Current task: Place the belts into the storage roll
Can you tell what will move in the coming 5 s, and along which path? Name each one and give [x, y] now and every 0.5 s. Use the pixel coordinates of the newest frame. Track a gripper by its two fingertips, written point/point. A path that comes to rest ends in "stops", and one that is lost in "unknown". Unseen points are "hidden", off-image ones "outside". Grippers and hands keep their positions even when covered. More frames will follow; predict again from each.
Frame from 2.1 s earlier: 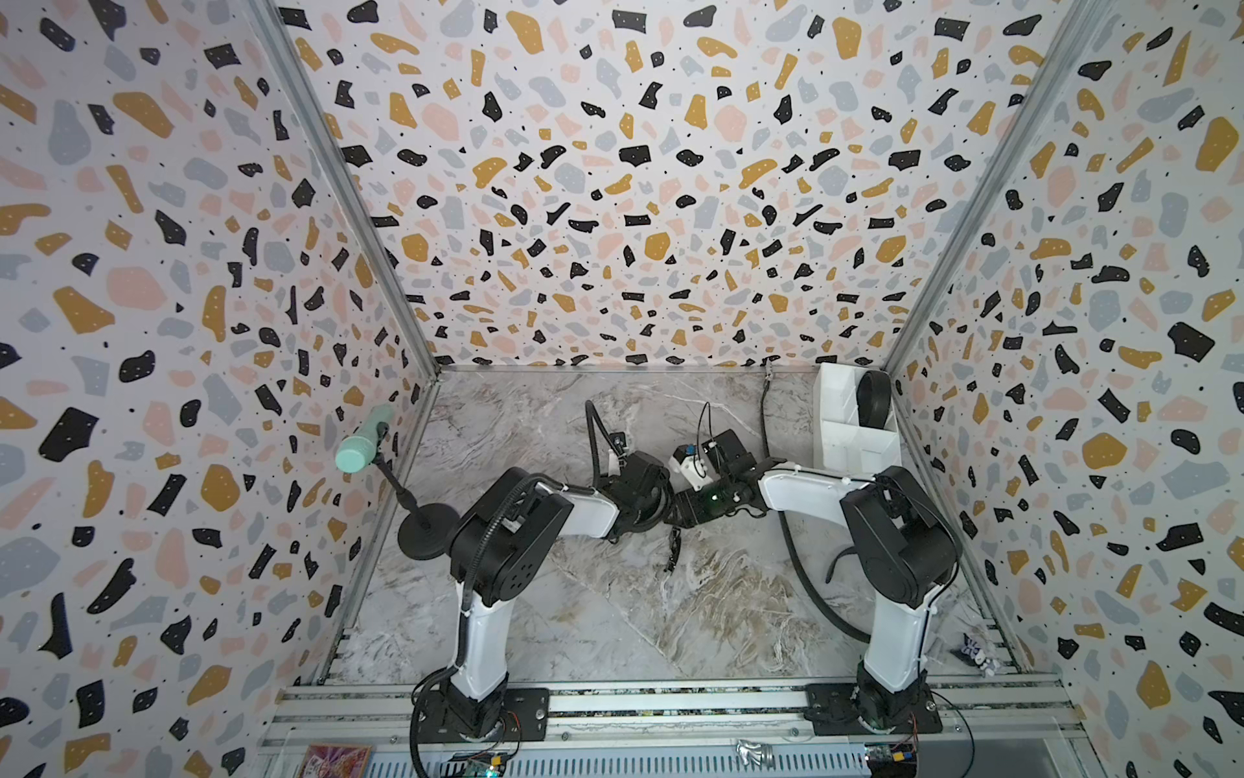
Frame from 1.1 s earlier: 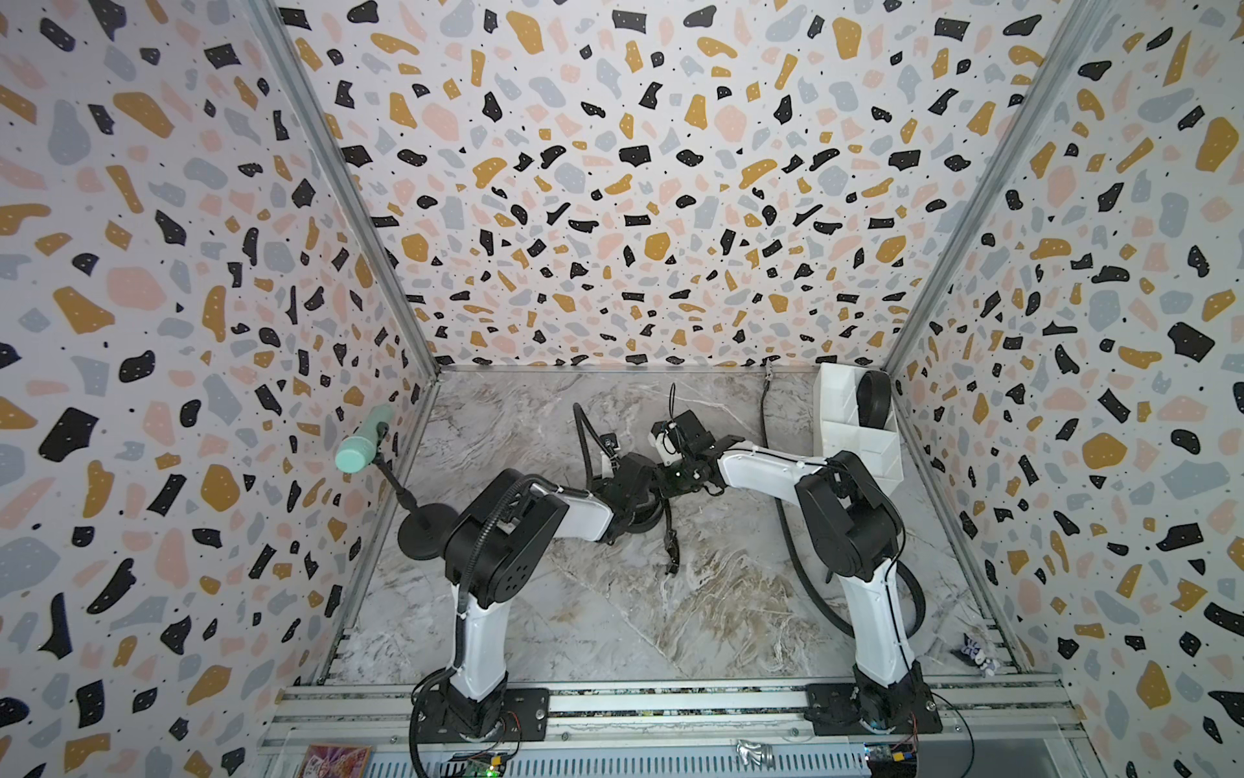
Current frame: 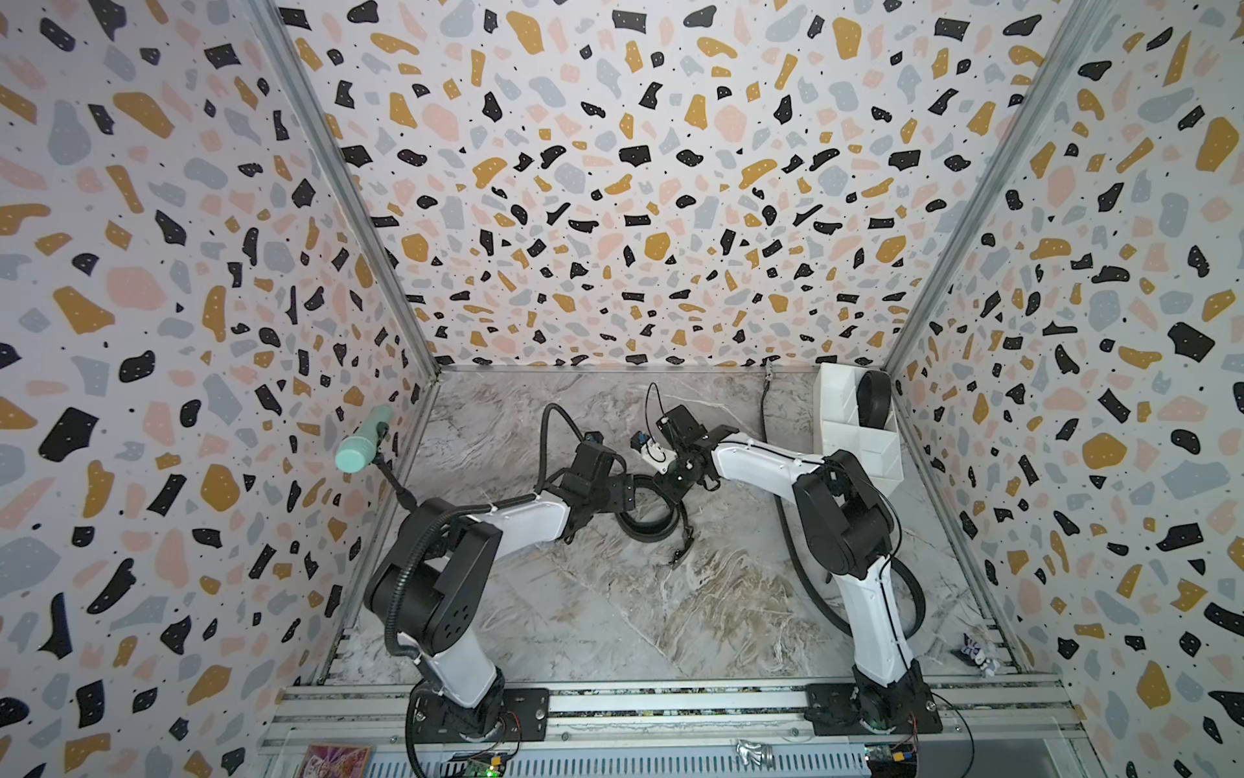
left gripper: [634, 486]/[632, 506] [636, 490]/[628, 506] [645, 475]/[634, 496] [649, 472]/[638, 494] [650, 469]/[638, 491] [653, 465]/[641, 486] [654, 465]/[642, 487] [649, 467]/[637, 488] [641, 470]/[631, 491] [640, 485]/[628, 501] [647, 496]/[636, 512]
right gripper: [659, 480]/[671, 492] [659, 480]/[671, 492] [671, 492]/[680, 506] [677, 491]/[687, 506] [680, 486]/[690, 501] [678, 484]/[688, 498] [694, 498]/[704, 511] [662, 517]/[671, 530] [673, 508]/[682, 521] stops

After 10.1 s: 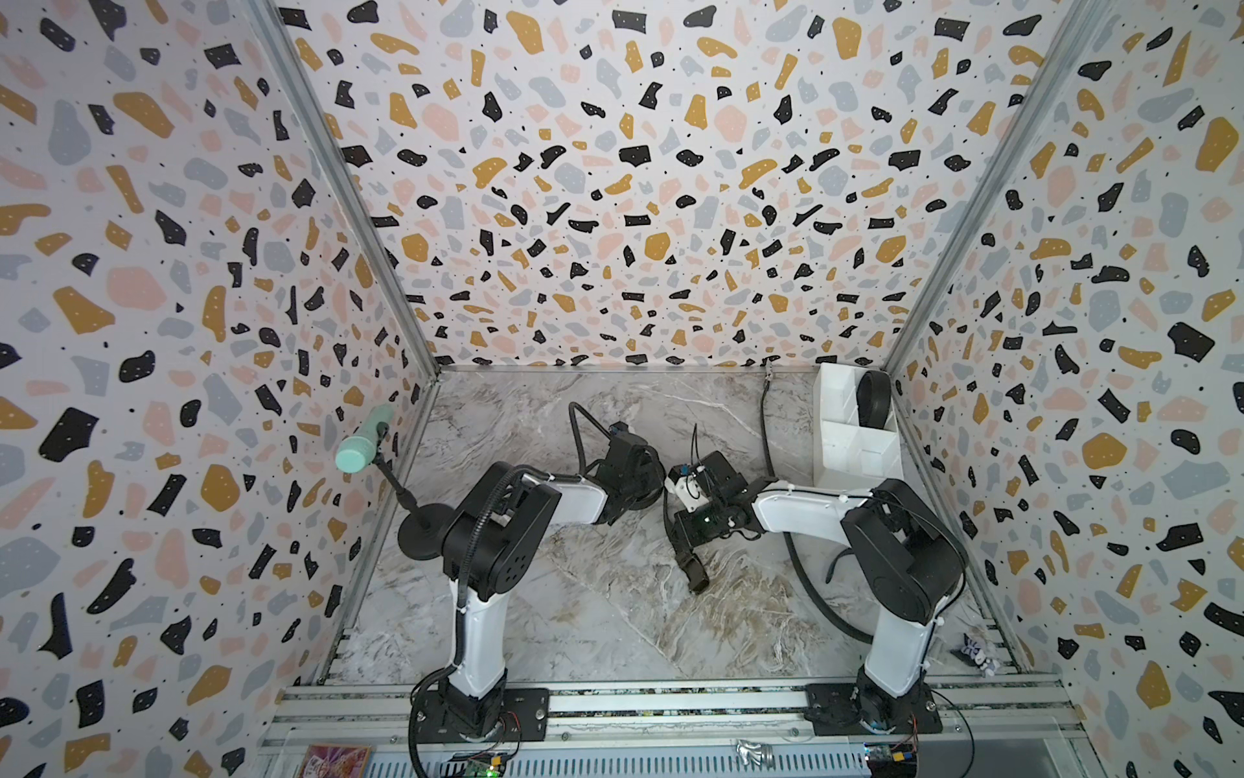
left gripper: [661, 480]/[651, 496] [666, 471]/[656, 486] [668, 469]/[658, 485] [670, 470]/[660, 486] [672, 470]/[662, 485] [674, 468]/[664, 484] [676, 467]/[667, 482] [677, 473]/[667, 488] [678, 482]/[667, 498] [681, 486]/[670, 501] [687, 477]/[675, 494]
right gripper: [673, 529]/[682, 543] [651, 544]/[661, 557] [657, 518]/[664, 531] [670, 481]/[673, 495] [674, 469]/[676, 483] [673, 473]/[676, 486] [673, 476]/[676, 490] [669, 494]/[674, 506] [664, 523]/[671, 533] [672, 515]/[680, 526] [696, 491]/[702, 501]

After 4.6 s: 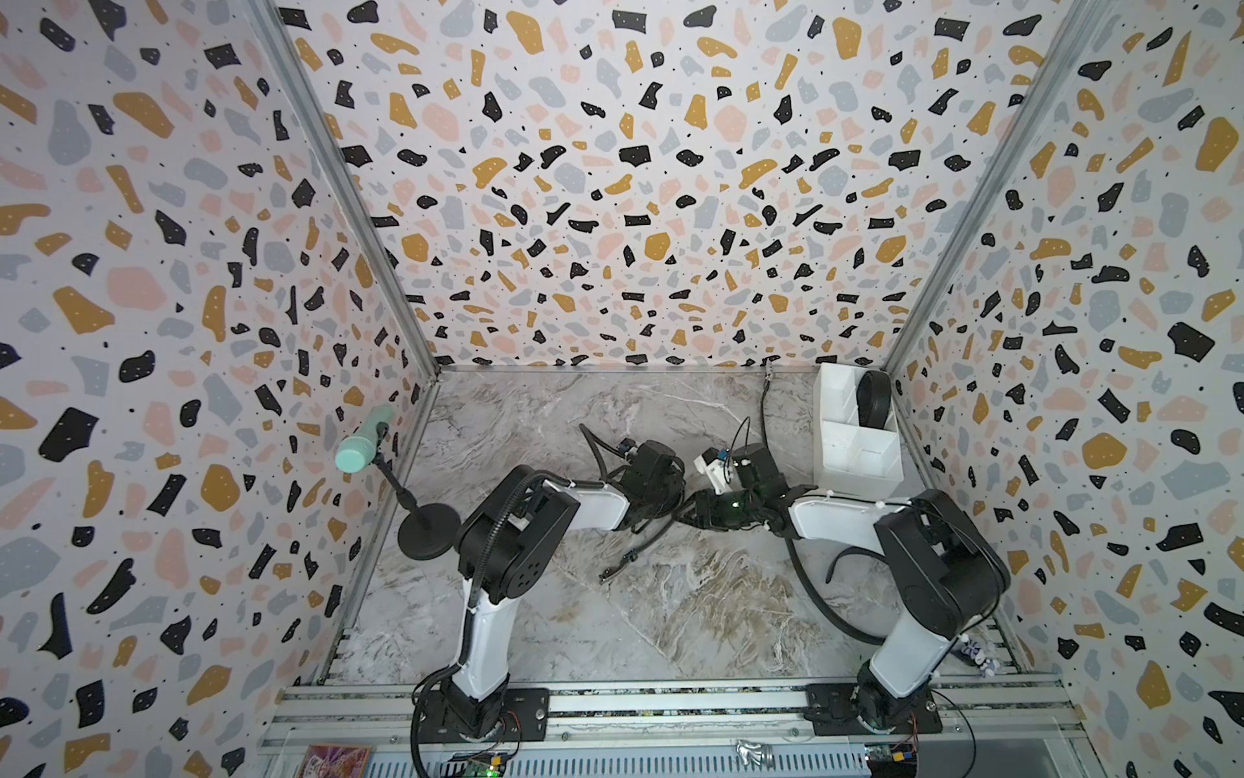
left gripper: [682, 486]/[671, 502] [688, 475]/[676, 492] [670, 467]/[662, 485] [677, 509]/[670, 532] [677, 540]/[668, 566] [655, 528]/[643, 552] [653, 517]/[639, 538] [670, 512]/[661, 534] [677, 509]/[670, 529] [666, 503]/[657, 521] [654, 499]/[645, 516]
right gripper: [674, 512]/[682, 523] [702, 486]/[707, 496] [674, 463]/[678, 480] [668, 470]/[676, 484] [667, 479]/[678, 491] [674, 488]/[686, 499] [678, 495]/[692, 505] stops

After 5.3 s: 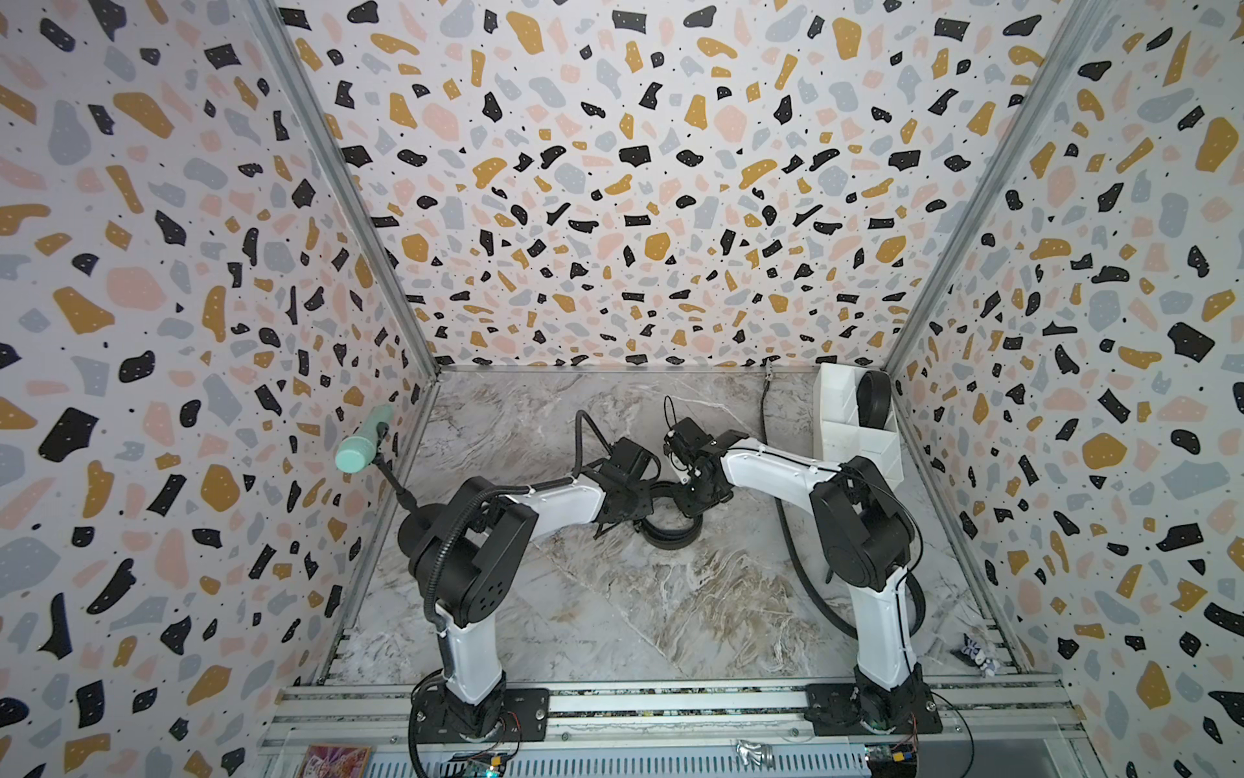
black coiled belt: [669, 515] [674, 506] [682, 462] [680, 435] stops
left gripper: [653, 500]/[645, 517] [657, 504]/[649, 519] [663, 481]/[658, 491] [665, 459]/[663, 470] stops
right gripper: [680, 498]/[694, 510] [684, 482]/[696, 496] [689, 482]/[696, 506] [675, 485]/[697, 518] [678, 471]/[695, 503] [688, 461]/[698, 492] [684, 457]/[694, 486] [676, 457]/[686, 484] [676, 455]/[686, 480] [684, 449]/[692, 475] [678, 459]/[686, 480]

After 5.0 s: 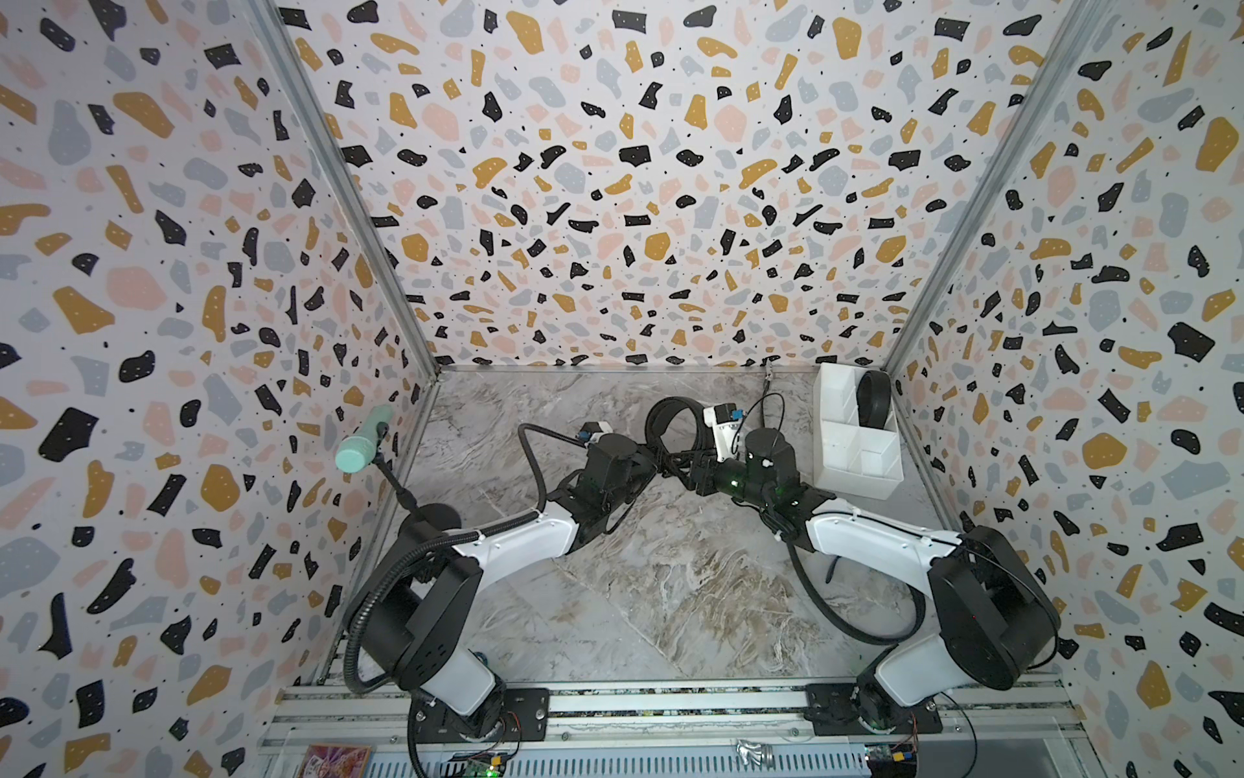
black coiled belt: [676, 434] [676, 434] [675, 428] [709, 414] [790, 386] [833, 379] [843, 376] [846, 373] [840, 389] stops
left gripper: [665, 451]/[663, 463] [665, 451]/[663, 463] [662, 443]/[663, 457] [638, 426]/[657, 430] [631, 436]/[654, 437] [638, 445]/[660, 452] stops
right gripper: [678, 459]/[686, 480] [678, 459]/[686, 480] [677, 453]/[686, 473] [711, 434]/[717, 450] [787, 401]/[794, 416] [826, 393]/[835, 405] [835, 387]/[844, 398] [836, 381]/[846, 393] [834, 397]/[844, 407] [834, 397]/[844, 407] [823, 377]/[829, 397]

